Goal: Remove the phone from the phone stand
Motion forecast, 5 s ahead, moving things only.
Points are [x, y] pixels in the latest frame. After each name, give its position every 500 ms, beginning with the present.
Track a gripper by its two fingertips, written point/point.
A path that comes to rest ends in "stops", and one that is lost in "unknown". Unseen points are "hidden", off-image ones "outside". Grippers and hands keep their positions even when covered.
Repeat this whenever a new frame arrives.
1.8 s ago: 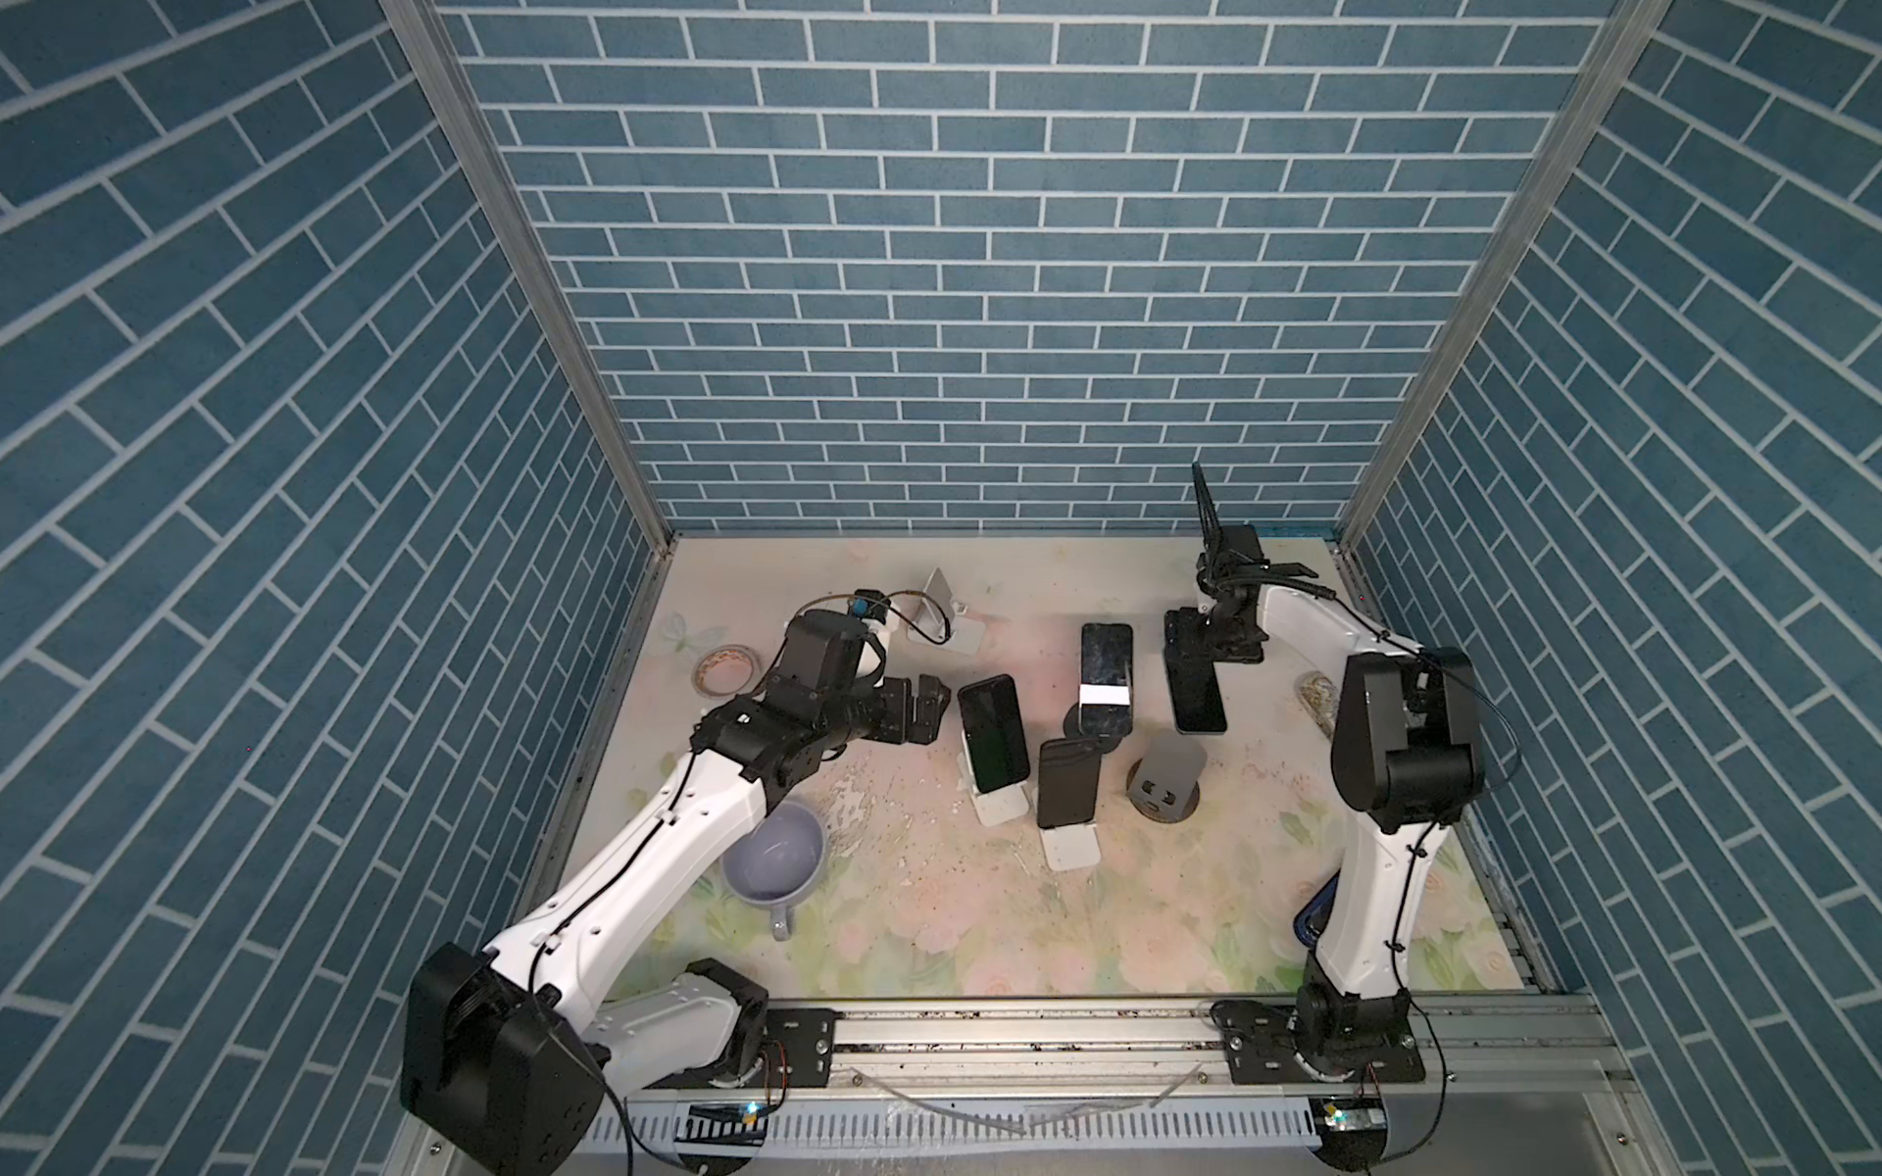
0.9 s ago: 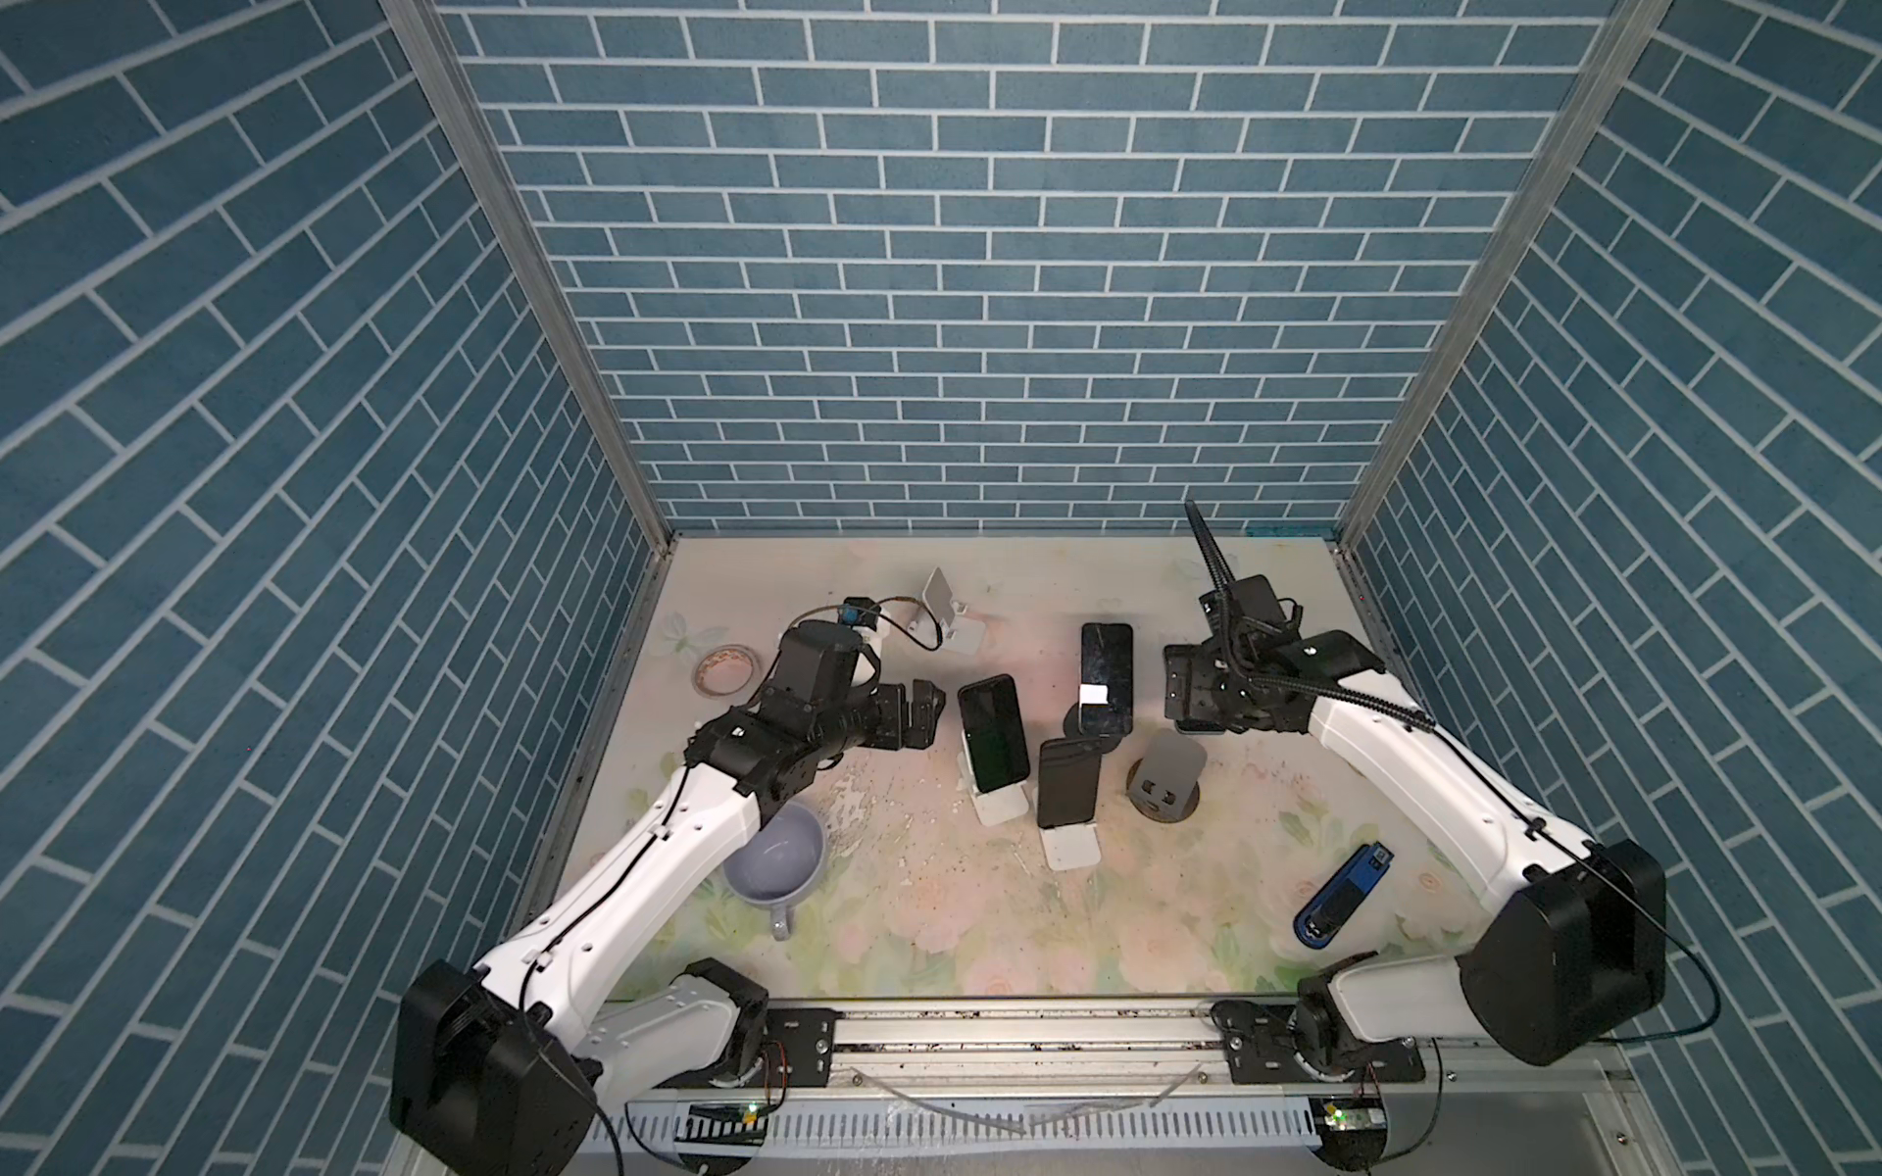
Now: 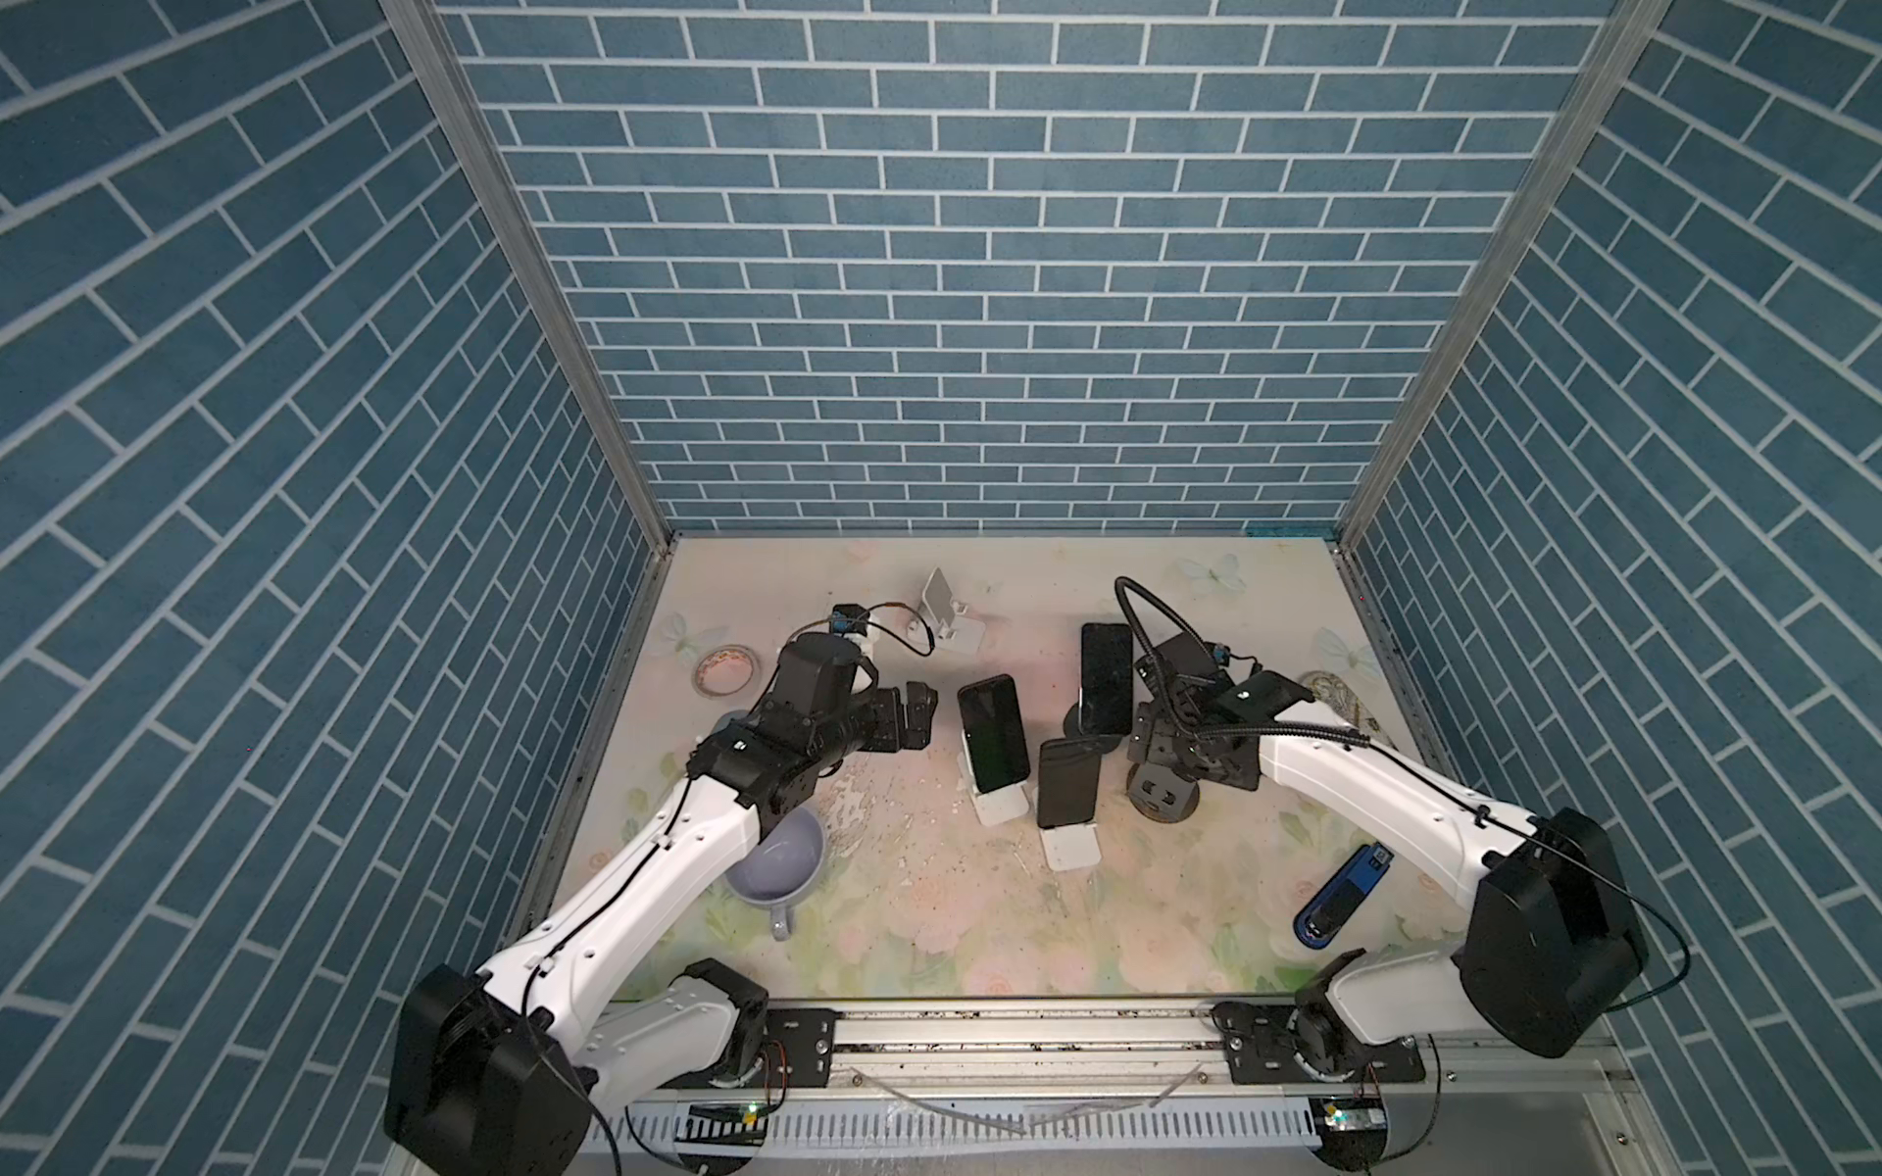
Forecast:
grey round-base phone stand: [1167, 776] [1167, 776] [1167, 776] [1173, 773] [1216, 761] [1251, 742] [1280, 721] stops
robot's right gripper: [1146, 742]/[1221, 762] [1140, 750]/[1205, 769] [1144, 751]/[1195, 767] [1148, 749]/[1200, 765] [1187, 736]/[1239, 756] [1236, 709]/[1286, 733] [1267, 691]/[1314, 717] [1271, 691]/[1316, 718] [1268, 700]/[1313, 727] [1260, 699]/[1321, 734] [1278, 686]/[1348, 727]

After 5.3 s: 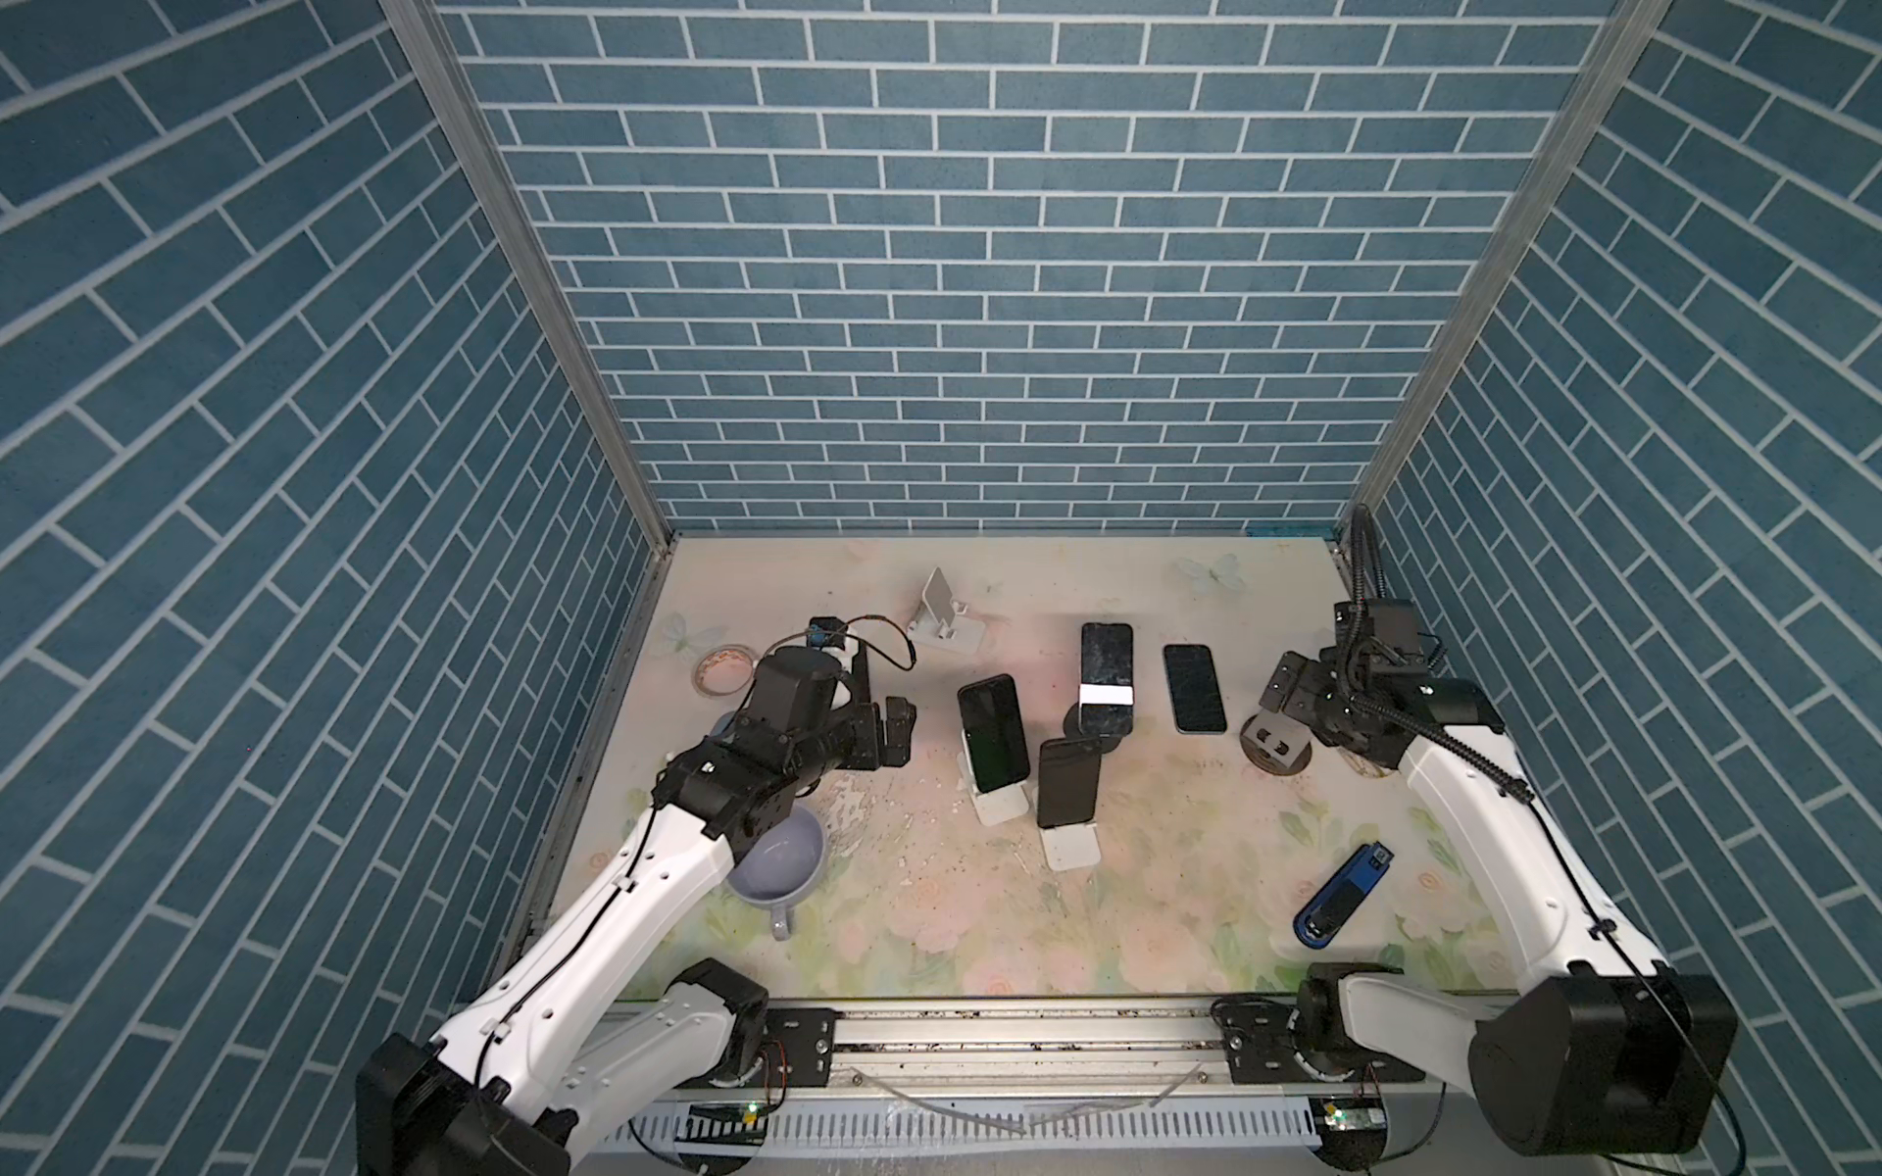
robot's right gripper: [1275, 688]/[1350, 726] [1211, 721]/[1284, 743] [1163, 759]/[1234, 761] [1099, 782]/[1166, 761] [1069, 774]/[1139, 747] [1043, 789]/[1115, 761] [1040, 773]/[1115, 754] [1031, 762]/[1107, 749] [1037, 754]/[1105, 751] [1042, 754]/[1098, 752] [1030, 751]/[1088, 744]

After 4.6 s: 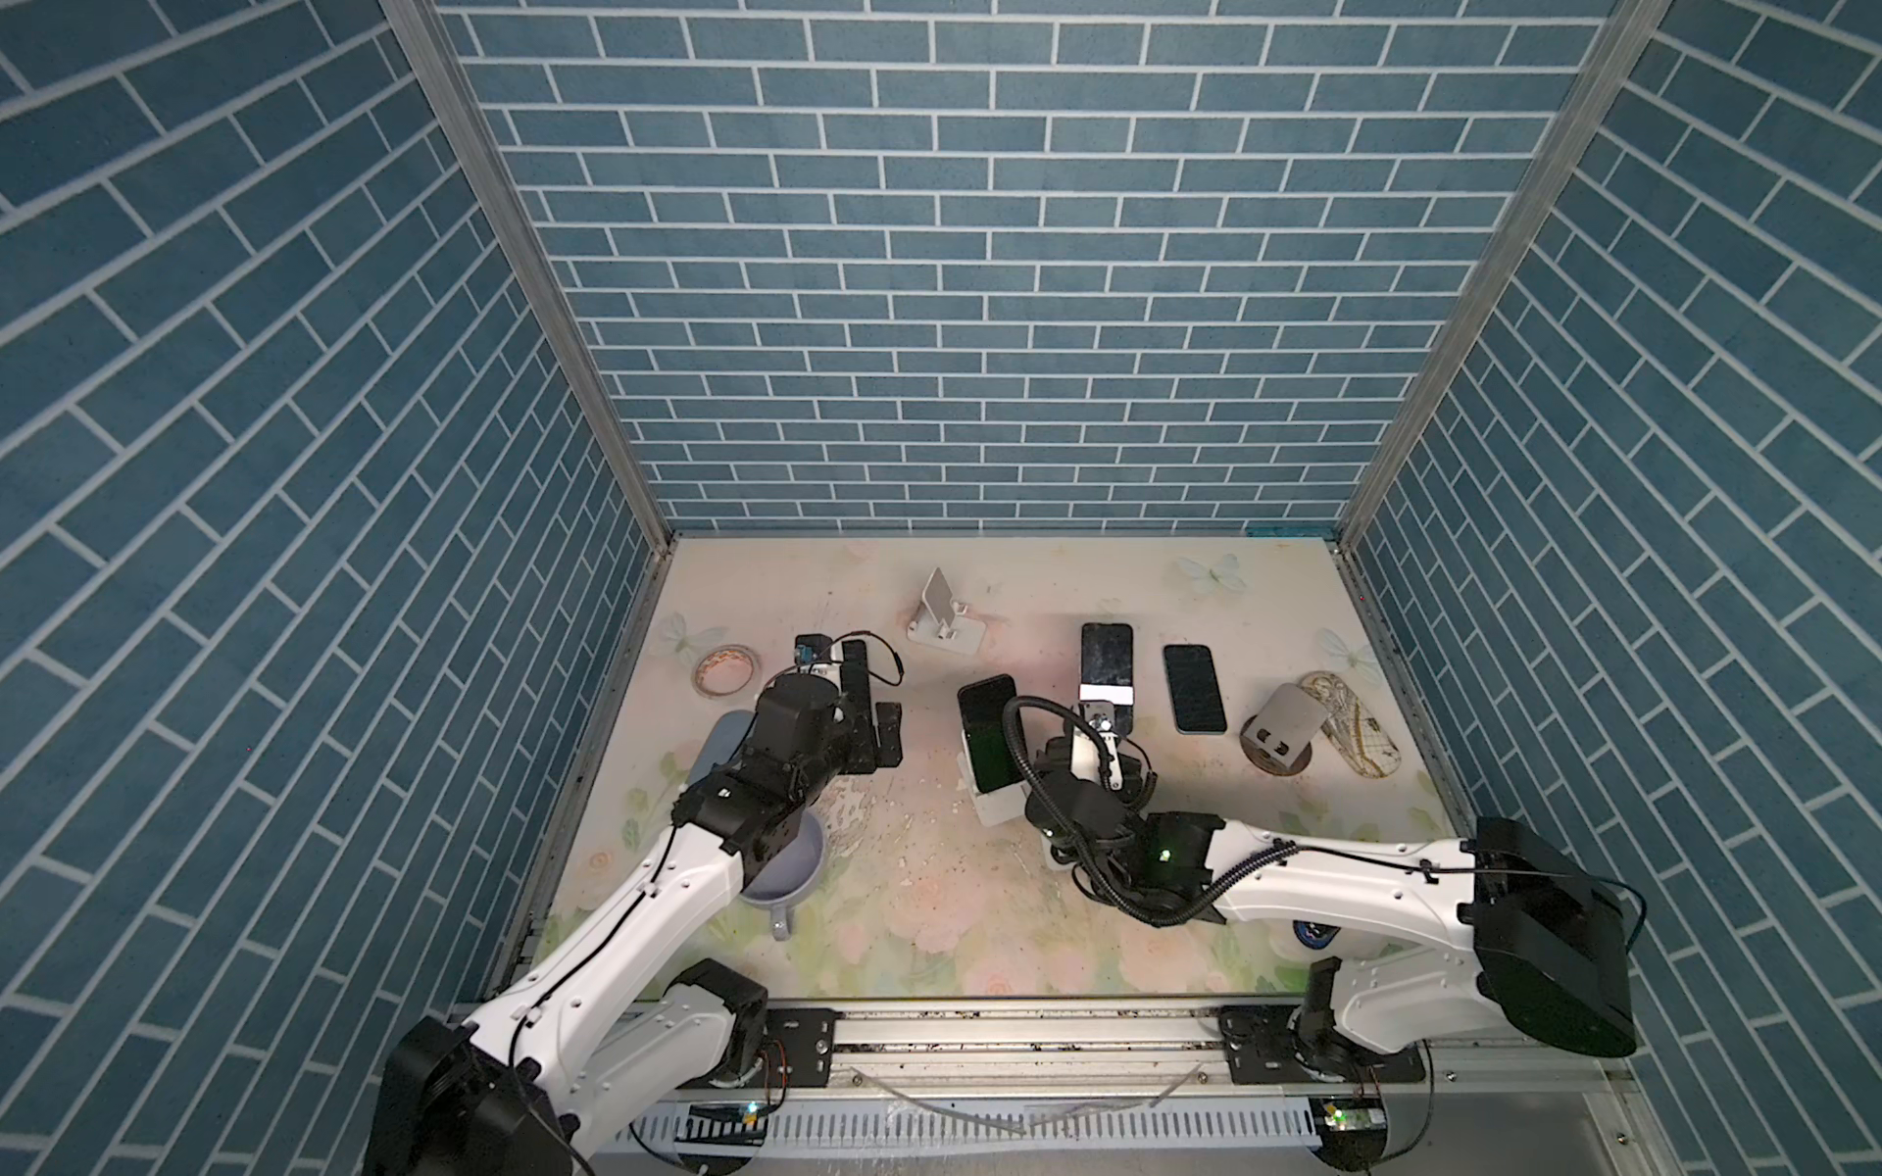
black smartphone: [1067, 782] [1074, 776] [1115, 781] [1170, 803] [1205, 831] [1218, 838] [1216, 843] [1205, 835] stops
robot's right gripper: [1041, 754]/[1098, 752] [1026, 746]/[1084, 738] [1065, 749]/[1125, 740] [1157, 753]/[1218, 760] [1188, 791]/[1249, 801] [1196, 803]/[1254, 809] [1182, 811]/[1237, 813] [1171, 802]/[1225, 805] stops

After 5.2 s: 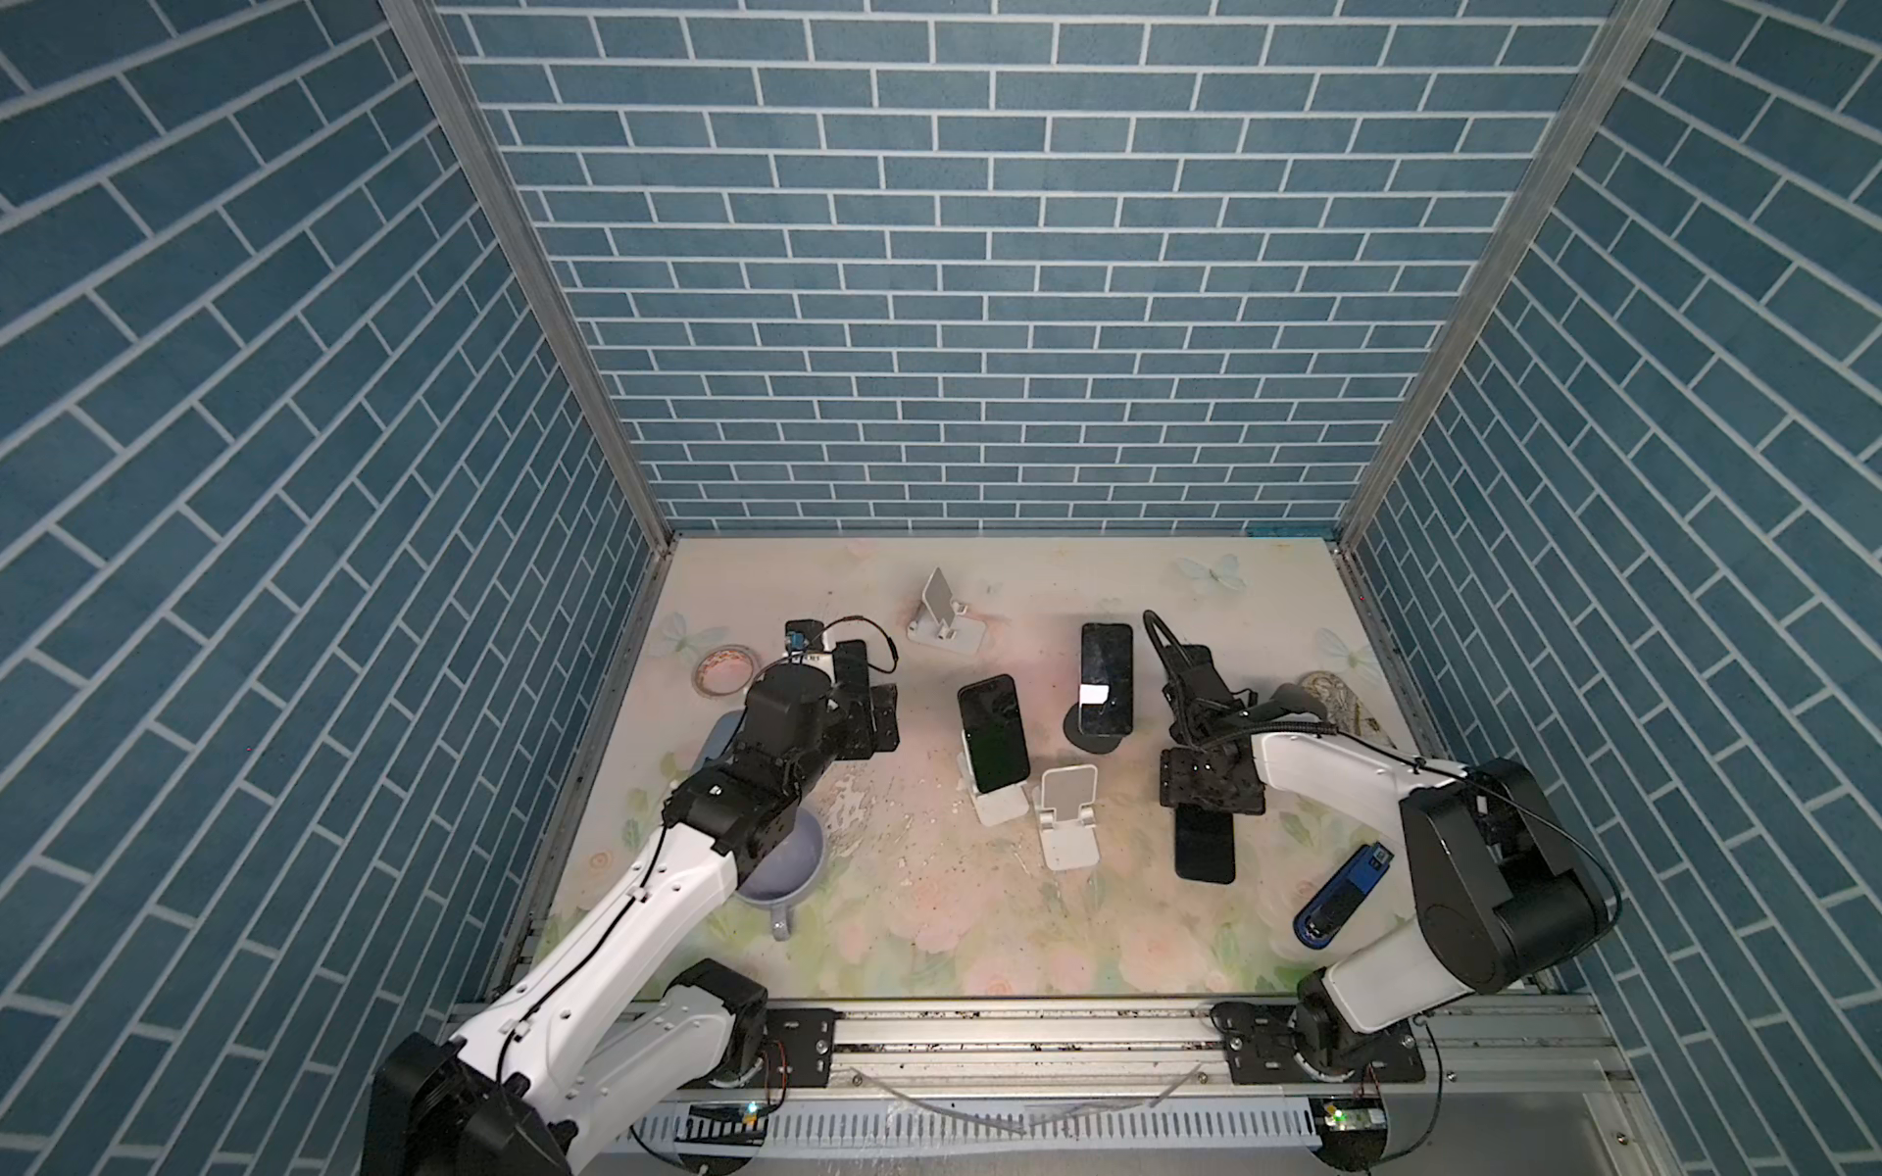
robot's left gripper: [818, 693]/[894, 689] [819, 693]/[895, 690] [819, 700]/[895, 695] [832, 722]/[915, 712] [927, 741]/[1014, 742] [1017, 763]/[1104, 773] [1034, 777]/[1117, 783] [1042, 776]/[1120, 780] [1045, 770]/[1114, 771] [1047, 775]/[1099, 775] [1058, 775]/[1113, 783]
robot's right gripper: [1172, 793]/[1229, 800] [1172, 792]/[1232, 798] [1174, 779]/[1236, 786] [1175, 730]/[1237, 739] [1188, 719]/[1256, 729] [1214, 729]/[1291, 744] [1230, 733]/[1308, 753] [1226, 739]/[1302, 759] stops

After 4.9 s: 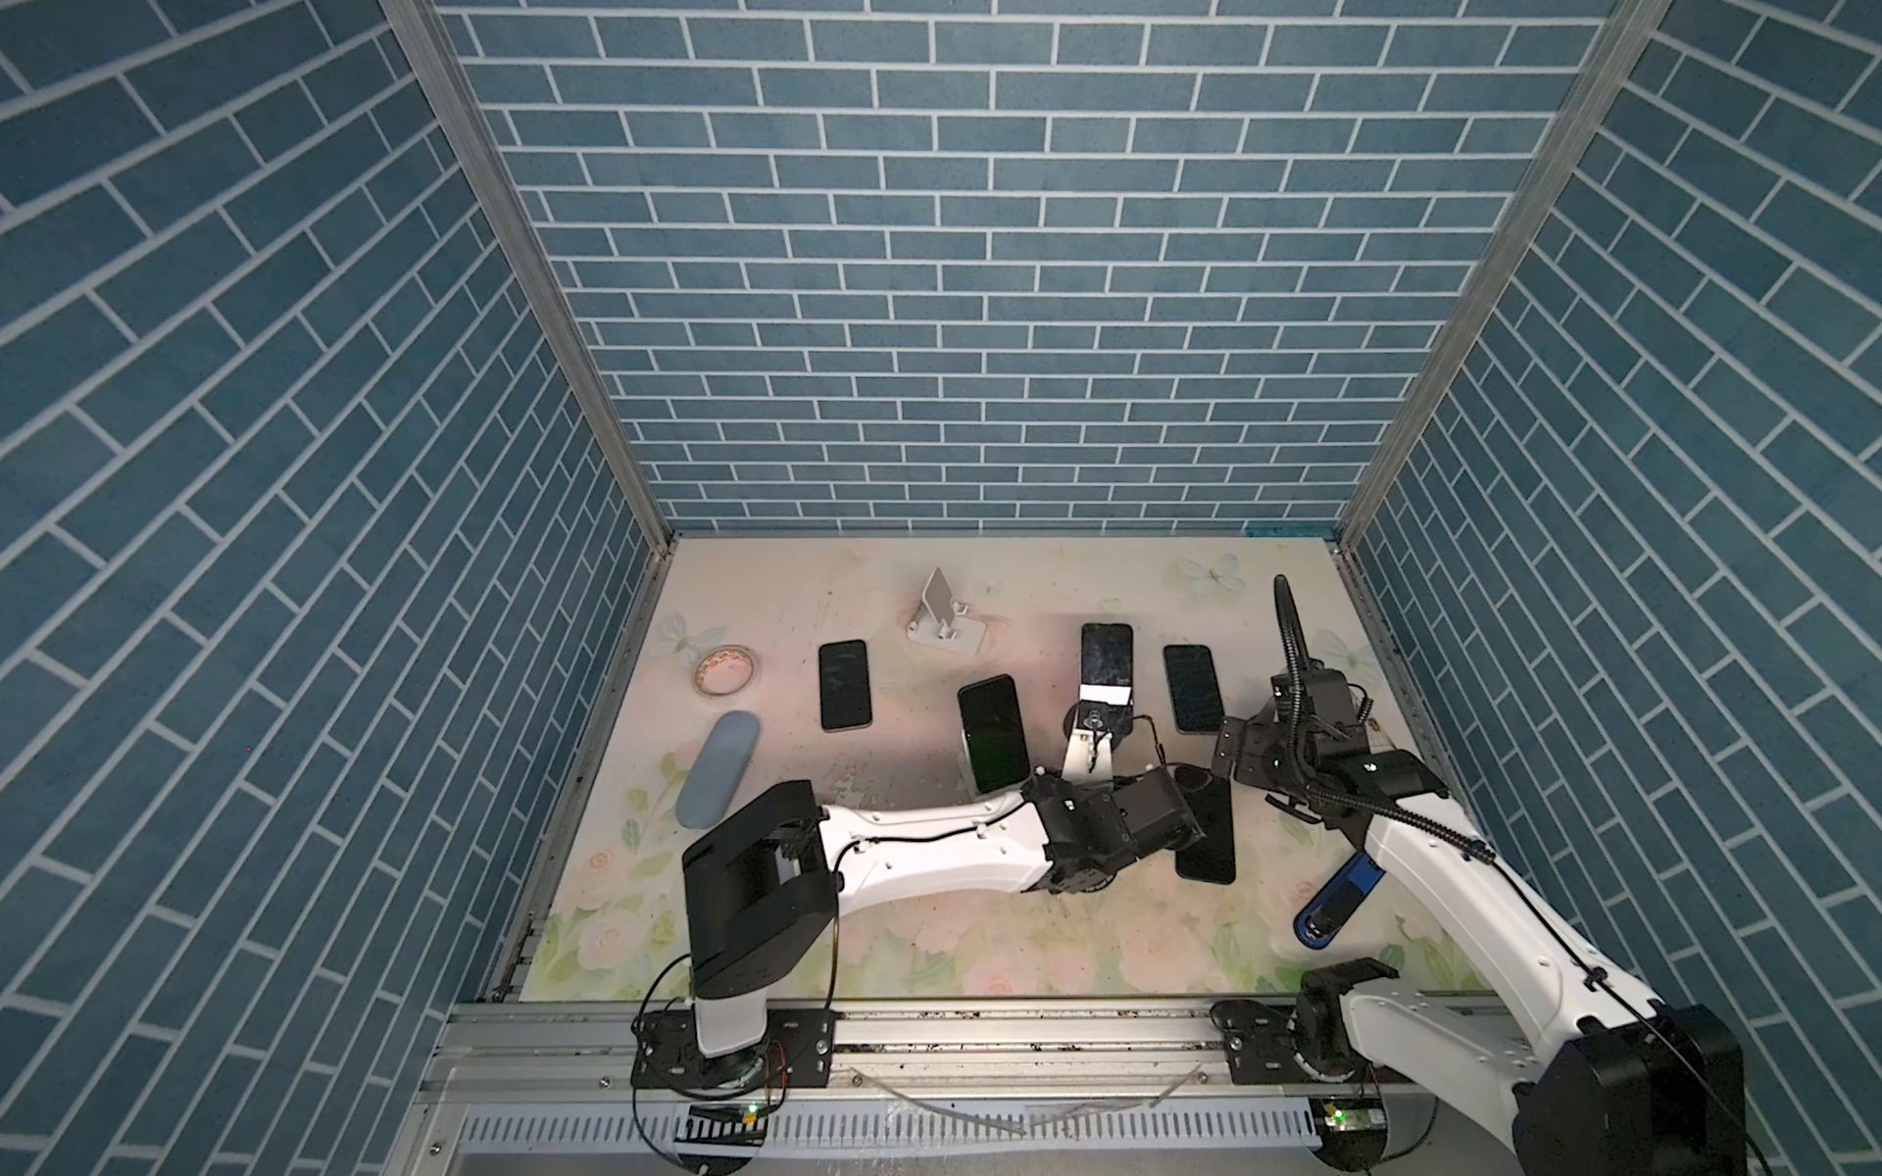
robot's left gripper: [1055, 775]/[1109, 782] [1063, 765]/[1120, 778] [1042, 733]/[1102, 747] [951, 694]/[1016, 704] [841, 678]/[902, 675] [872, 665]/[925, 663] [892, 668]/[939, 668] [891, 661]/[939, 659] [878, 675]/[946, 671] [865, 646]/[938, 641] [837, 692]/[912, 683]
robot's right gripper: [1220, 742]/[1296, 762] [1220, 743]/[1295, 763] [1221, 743]/[1296, 763] [1218, 742]/[1292, 762] [1212, 738]/[1286, 757] [1207, 737]/[1279, 756] [1205, 726]/[1277, 746] [1198, 718]/[1269, 737] [1195, 704]/[1266, 724] [1162, 677]/[1231, 692] [1100, 678]/[1167, 681]

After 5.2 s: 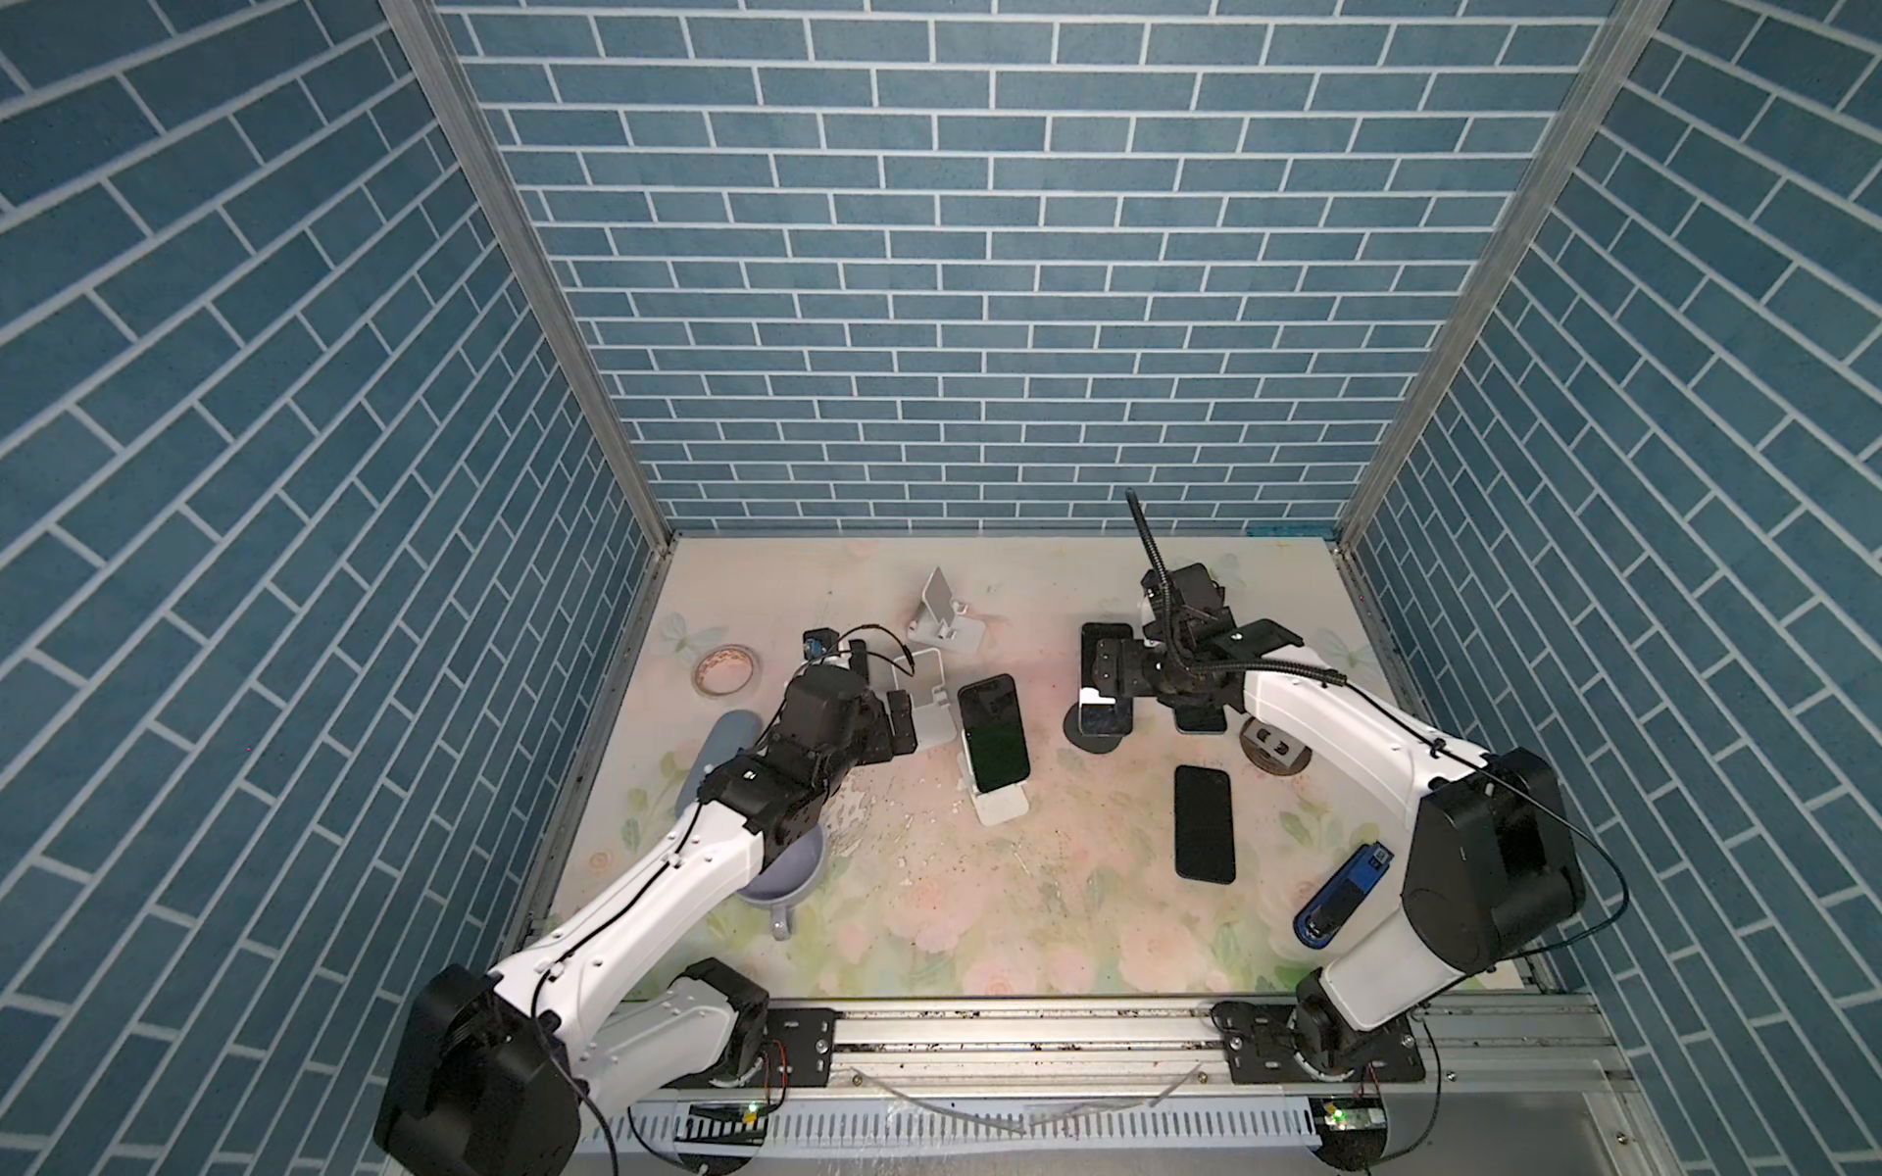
glossy blue-edged smartphone: [1106, 679] [1106, 679] [1106, 679] [1109, 679] [1112, 682] [1118, 659] [1130, 685] [1137, 744] [1135, 799] [1126, 836] [1120, 847]
robot's right gripper: [1096, 672]/[1162, 674] [1083, 675]/[1149, 675] [1072, 668]/[1137, 667] [1077, 670]/[1125, 669] [1080, 672]/[1129, 671] [1086, 648]/[1137, 646] [1095, 673]/[1147, 670] [1102, 727]/[1154, 721] [1101, 798]/[1153, 789] [1089, 826]/[1141, 818] [1085, 839]/[1136, 830]

